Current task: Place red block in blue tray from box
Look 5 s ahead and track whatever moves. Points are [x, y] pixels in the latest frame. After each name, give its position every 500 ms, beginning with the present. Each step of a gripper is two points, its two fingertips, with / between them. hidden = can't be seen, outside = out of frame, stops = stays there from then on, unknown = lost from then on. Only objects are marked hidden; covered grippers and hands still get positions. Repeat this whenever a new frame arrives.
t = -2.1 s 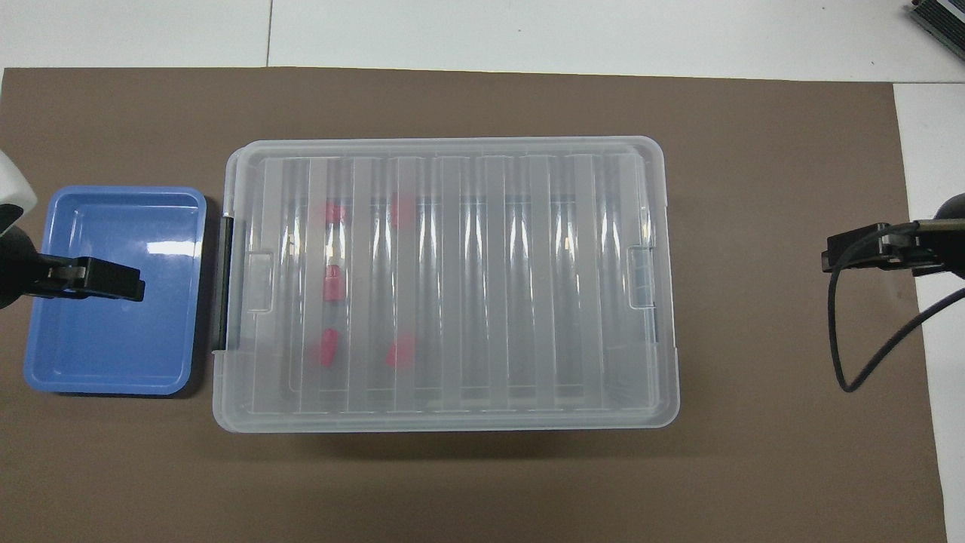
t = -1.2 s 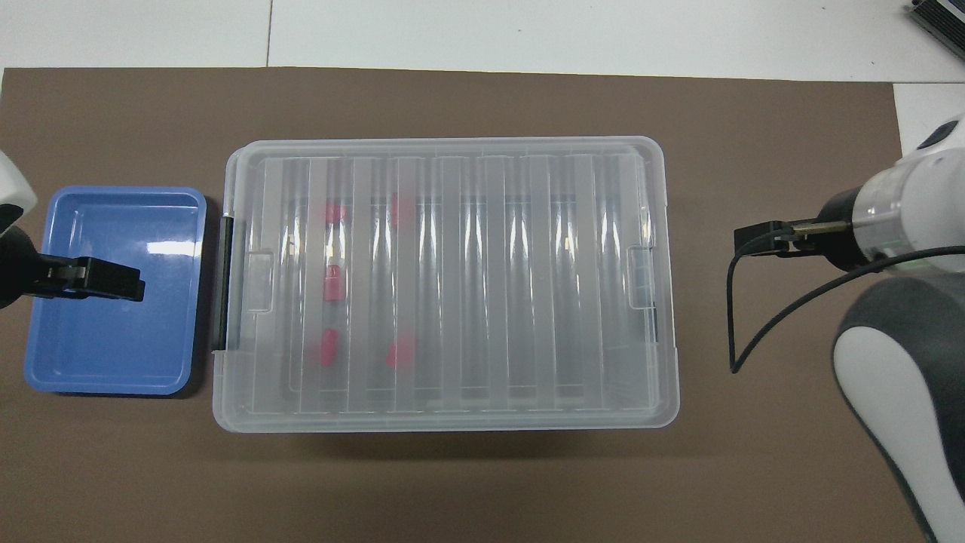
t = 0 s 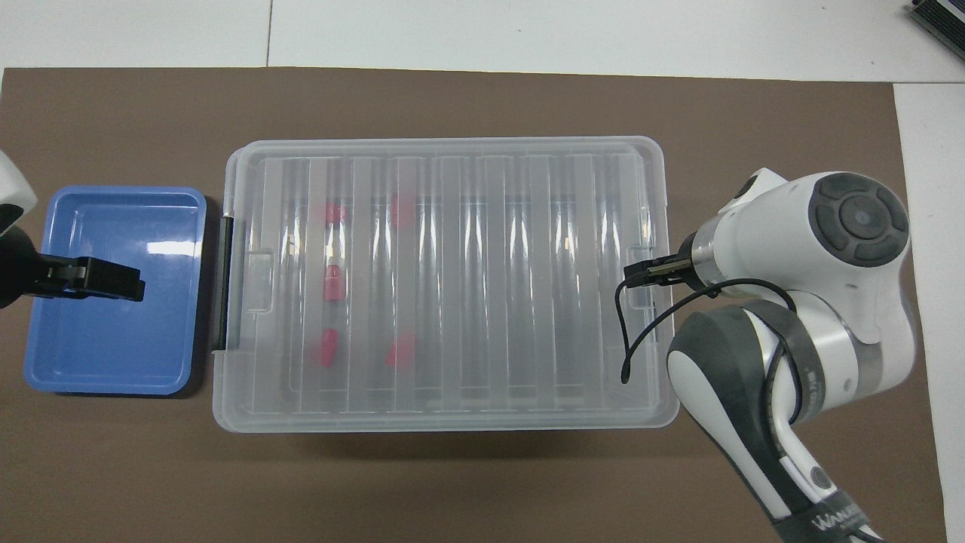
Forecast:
clear plastic box lid: [448, 282] [448, 282] [448, 282] [450, 282] [464, 281] [481, 280] [500, 279] [520, 279] [537, 279] [549, 279] [560, 279]
robot's right gripper: [707, 268]/[647, 276] [708, 268]/[649, 275] [715, 267]/[656, 274] [724, 266]/[664, 272] [732, 264]/[672, 270] [752, 262]/[692, 266] [767, 262]/[707, 265] [787, 263]/[726, 265] [802, 264]/[741, 265] [814, 265]/[753, 265] [823, 266]/[762, 265]

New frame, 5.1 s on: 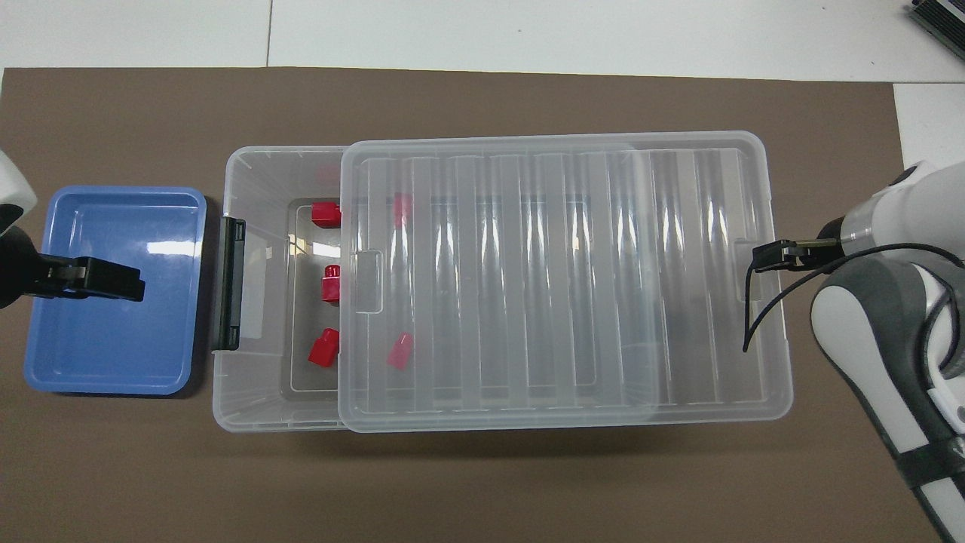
clear plastic box lid: [561, 279] [570, 279] [579, 279] [586, 280] [593, 281] stops
robot's left gripper: [133, 289]/[49, 287] [133, 289]/[49, 287] [133, 289]/[49, 287] [133, 289]/[49, 287] [135, 285]/[50, 287] [184, 249]/[103, 273] [258, 237]/[189, 267] [313, 226]/[252, 250] [332, 223]/[273, 243] [349, 245]/[290, 254] [343, 256]/[286, 263]
robot's right gripper: [824, 267]/[763, 265] [835, 268]/[774, 266] [844, 268]/[782, 267] [850, 270]/[789, 268] [858, 270]/[796, 269] [860, 270]/[798, 269] [873, 264]/[808, 264] [916, 261]/[844, 261] [958, 279]/[878, 270] [951, 279]/[873, 270] [945, 280]/[867, 272]

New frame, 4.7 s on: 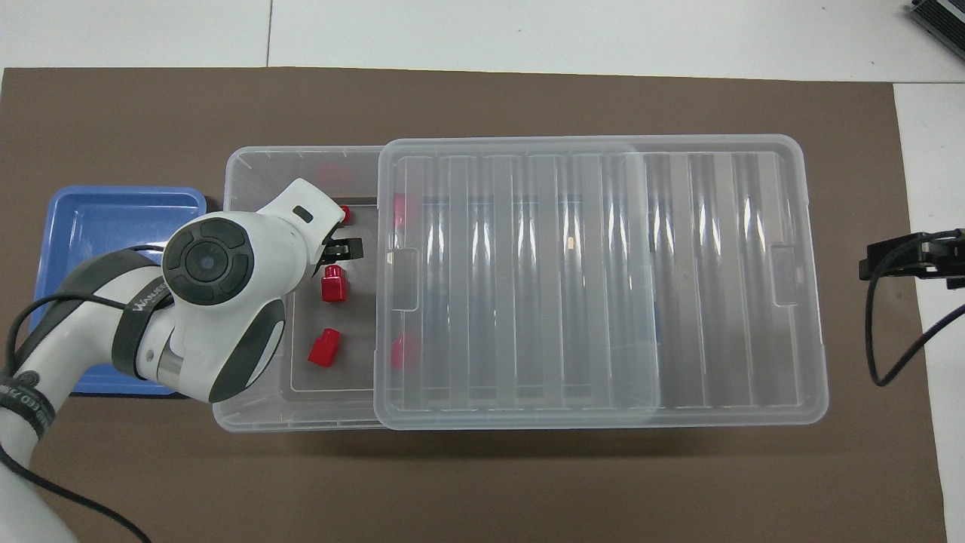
red block: [333, 284] [333, 284] hidden hidden hidden hidden [323, 276] [306, 272] [286, 264] [161, 252] [48, 244]
robot's left gripper: [342, 247]/[282, 253] [347, 262]/[292, 270] [362, 269]/[310, 277] [364, 275]/[311, 281] [360, 277]/[313, 281] [347, 278]/[326, 279] [333, 269]/[312, 270] [312, 264]/[289, 265] [298, 255]/[272, 258] [179, 246]/[149, 247] [60, 241]/[30, 239]
robot's right gripper: [945, 278]/[867, 270] [950, 281]/[871, 273] [947, 280]/[868, 273] [947, 280]/[868, 273] [949, 281]/[870, 273] [949, 281]/[870, 273] [949, 281]/[870, 273] [949, 281]/[870, 273] [925, 270]/[878, 266] [882, 243]/[881, 243] [836, 232]/[835, 232]

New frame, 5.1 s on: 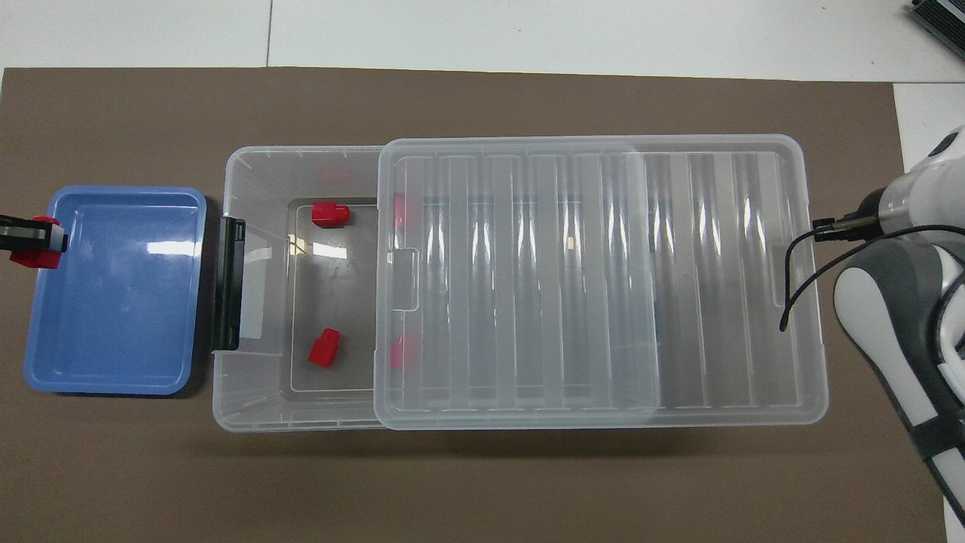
clear plastic box lid: [596, 281] [595, 281] [589, 281] [559, 282] [529, 282] [500, 282] [474, 282] [469, 282] [454, 282] stops
red block: [36, 243] [76, 249] [103, 263] [117, 266] [127, 267] [130, 265] [137, 264] [154, 268] stops
robot's left gripper: [55, 241]/[25, 239] [91, 246]/[64, 245] [113, 259]/[89, 260] [122, 262]/[99, 263] [138, 264]/[117, 264] [136, 261]/[114, 261] [147, 260]/[125, 260] [164, 265]/[143, 265] [167, 263]/[147, 264] [175, 264]/[137, 265] [179, 261]/[124, 263]
robot's right gripper: [833, 234]/[833, 234] [823, 238]/[823, 238] [808, 237]/[808, 237] [776, 236]/[775, 236] [749, 237]/[749, 238] [721, 241]/[720, 241] [698, 245]/[698, 245] [695, 245]/[694, 245] [680, 247]/[679, 247] [679, 247]/[679, 248] [710, 245]/[696, 246]

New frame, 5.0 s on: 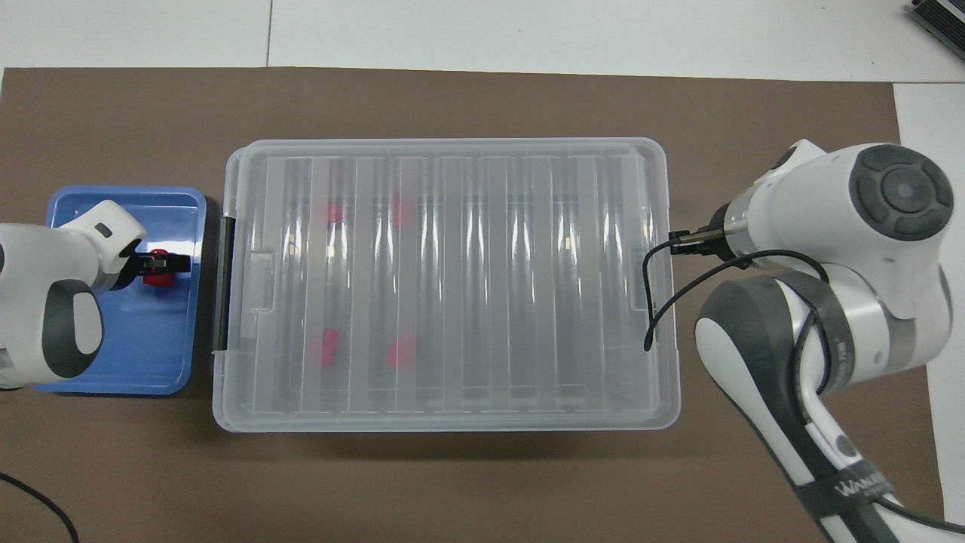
robot's left gripper: [179, 261]/[124, 263] [142, 252]/[79, 253] [60, 226]/outside [107, 234]/[21, 236] [157, 244]/[70, 250] [136, 249]/[48, 249] [126, 286]/[36, 286] [120, 301]/[29, 302] [120, 301]/[30, 302] [118, 298]/[27, 300] [113, 285]/[25, 288]
robot's right gripper: [707, 245]/[695, 246] [828, 248]/[761, 245] [933, 289]/[859, 273] [949, 288]/[870, 276] [953, 290]/[874, 277] [945, 288]/[865, 276] stops

